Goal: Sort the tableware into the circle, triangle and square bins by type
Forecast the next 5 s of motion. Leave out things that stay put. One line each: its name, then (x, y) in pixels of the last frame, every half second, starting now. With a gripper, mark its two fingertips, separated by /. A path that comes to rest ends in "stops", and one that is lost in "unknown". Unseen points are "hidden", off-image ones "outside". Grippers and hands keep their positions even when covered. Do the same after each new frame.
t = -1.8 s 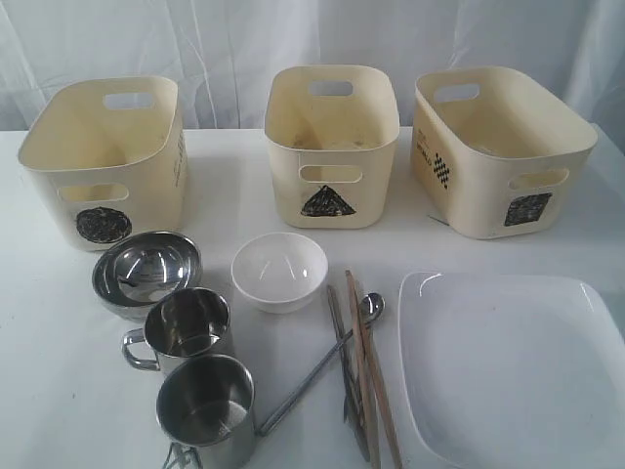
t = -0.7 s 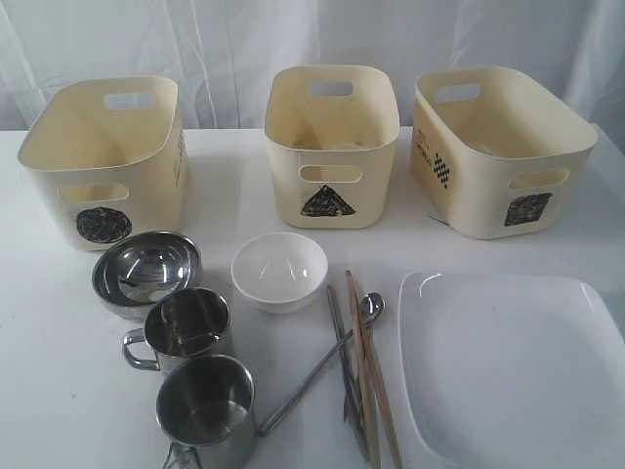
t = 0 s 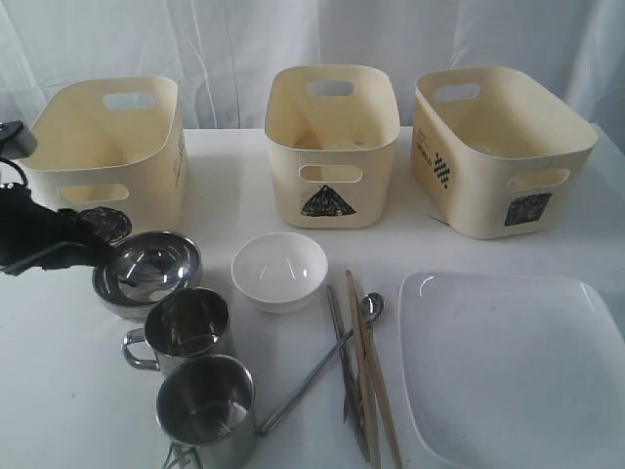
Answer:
steel bowl: (147, 275) (147, 275) (145, 274) (143, 280) (120, 223) (96, 103) (100, 88) (112, 144) (114, 167) stops
robot's left gripper: (69, 261)/(114, 253) (83, 268)/(128, 264) (95, 292)/(136, 289) (114, 285)/(130, 283) (92, 214)/(106, 215) (65, 122)/(81, 125) (60, 72)/(75, 72) (88, 114)/(111, 115) (83, 145)/(99, 146) (138, 242)/(169, 254) (154, 288)/(188, 300)

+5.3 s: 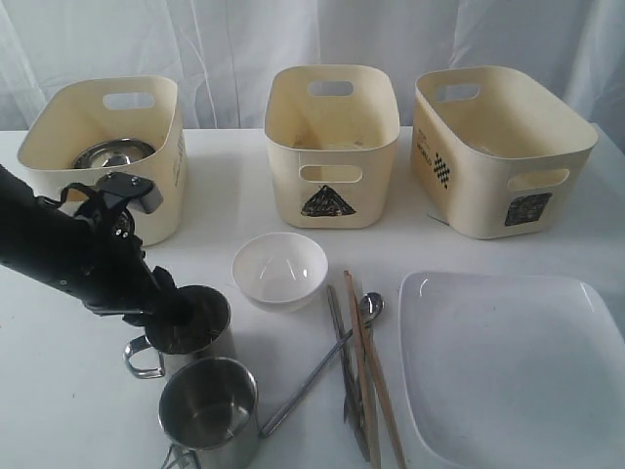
steel mug: (186, 334) (92, 95) (99, 136) (113, 149) (111, 149) (111, 149) (111, 149) (111, 149) (111, 149) (110, 150) (103, 151)
steel mug: (209, 417) (209, 417) (209, 417) (209, 417) (209, 417) (201, 407) (189, 391) (150, 313) (47, 71) (91, 138) (94, 156)
robot's left gripper: (162, 303)/(195, 313) (69, 71)/(78, 74) (83, 122)/(94, 124) (61, 85)/(86, 90) (94, 188)/(119, 196) (164, 318)/(198, 349) (179, 366)/(211, 396) (150, 261)/(155, 267) (37, 59)/(45, 61) (60, 73)/(94, 78) (196, 135)/(226, 145)

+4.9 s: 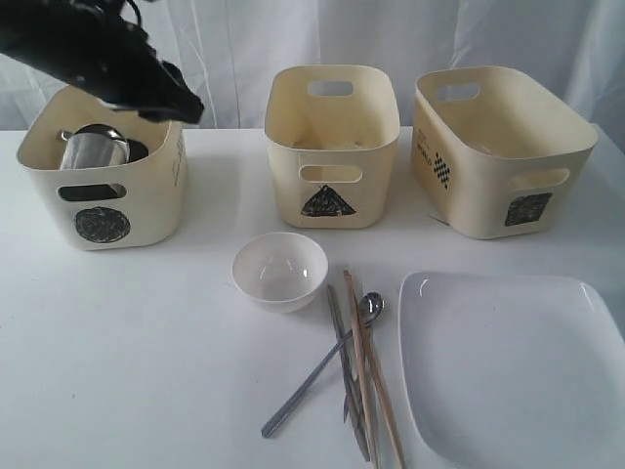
small white bowl: (279, 272) (279, 272) (279, 272) (269, 277) (166, 147) (91, 82) (114, 91) (128, 103) (134, 112) stops
robot's left gripper: (178, 107)/(207, 114) (231, 205)/(267, 218) (236, 243)/(272, 254) (246, 268)/(260, 272) (149, 136)/(156, 140) (43, 56)/(51, 59) (69, 91)/(96, 94) (52, 99)/(76, 98) outside outside outside

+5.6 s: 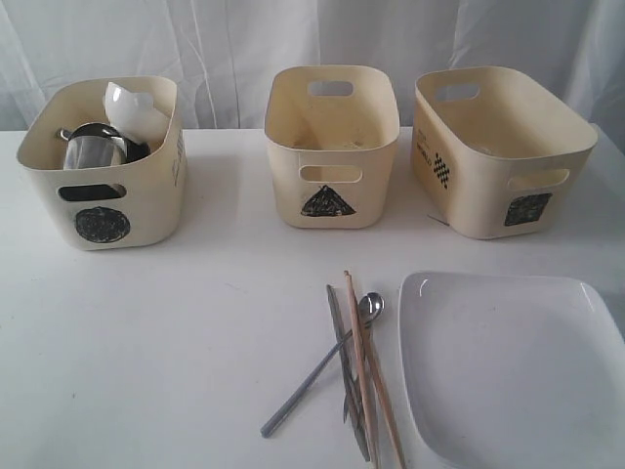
wooden chopstick: (363, 372) (363, 372) (363, 372) (363, 372) (363, 372) (363, 372) (367, 373) (385, 377) (386, 370) (361, 347) (363, 244)
wooden chopstick: (376, 374) (376, 374) (376, 374) (376, 374) (376, 374) (376, 374) (379, 375) (394, 379) (393, 374) (369, 354) (369, 251)
robot's right gripper: outside outside outside outside (518, 195)/(554, 187) (340, 275)/(386, 253) (324, 281)/(368, 265) (323, 304)/(361, 289) (339, 301)/(346, 299) (321, 259)/(328, 258) (269, 120)/(277, 120)

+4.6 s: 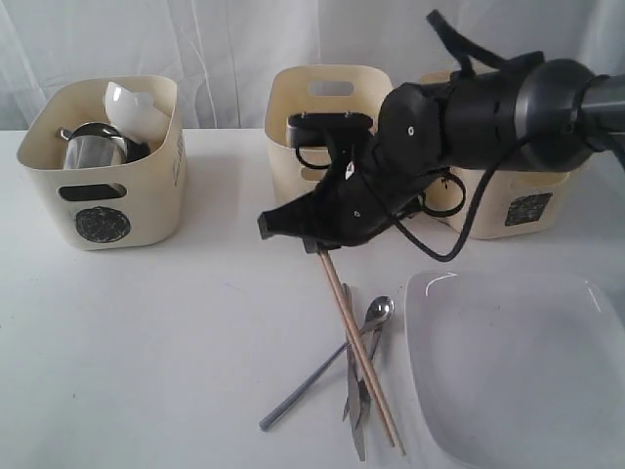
wooden chopstick: (355, 343) (365, 219) (371, 119) (367, 119) (363, 119) (346, 142) (338, 148) stops
wooden chopstick: (364, 350) (370, 226) (374, 126) (371, 124) (367, 121) (325, 141) (330, 147) (341, 149) stops
long steel spoon: (330, 361) (330, 361) (330, 361) (330, 361) (330, 361) (330, 361) (330, 361) (330, 361) (331, 361) (332, 357) (306, 333)
white square plate: (522, 369) (522, 369) (522, 369) (522, 369) (522, 369) (522, 369) (522, 369) (522, 369) (522, 369) (528, 371) (537, 372)
robot's right gripper: (308, 246)/(315, 245) (276, 103)/(284, 103) outside outside (377, 12)/(395, 18) (382, 27)/(404, 29) (347, 295)/(382, 267) (332, 383)/(333, 332) (330, 385)/(330, 336) (329, 388)/(329, 341) (298, 334)/(300, 328)

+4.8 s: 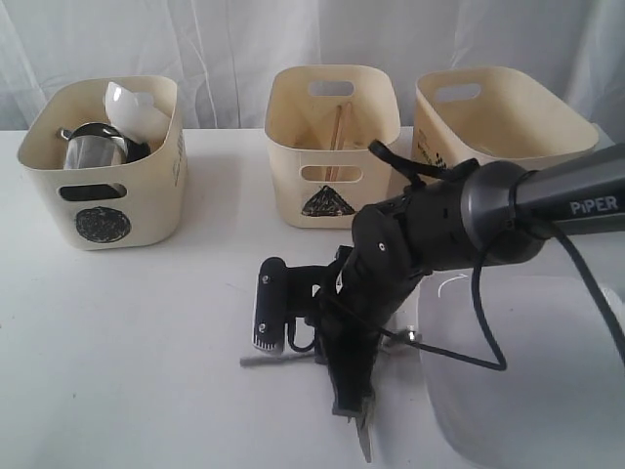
wooden chopstick: (341, 149) (341, 149) (341, 149) (341, 149) (347, 158) (346, 161) (345, 161) (345, 161) (345, 161) hidden hidden
long steel spoon: (331, 352) (313, 273) (366, 119) (361, 44) hidden hidden hidden hidden hidden hidden hidden
steel knife: (356, 373) (356, 373) (356, 373) (356, 373) (356, 373) (356, 373) (356, 373) (356, 373) (353, 368) (343, 351) (331, 268)
robot's right gripper: (325, 369)/(326, 352) (262, 290)/(266, 286) (353, 117)/(359, 119) (348, 45)/(352, 48) (329, 76)/(344, 82) (322, 77)/(348, 78) (333, 236)/(361, 227) (330, 312)/(358, 298) (329, 340)/(357, 325) (327, 315)/(332, 313) (287, 218)/(293, 217)

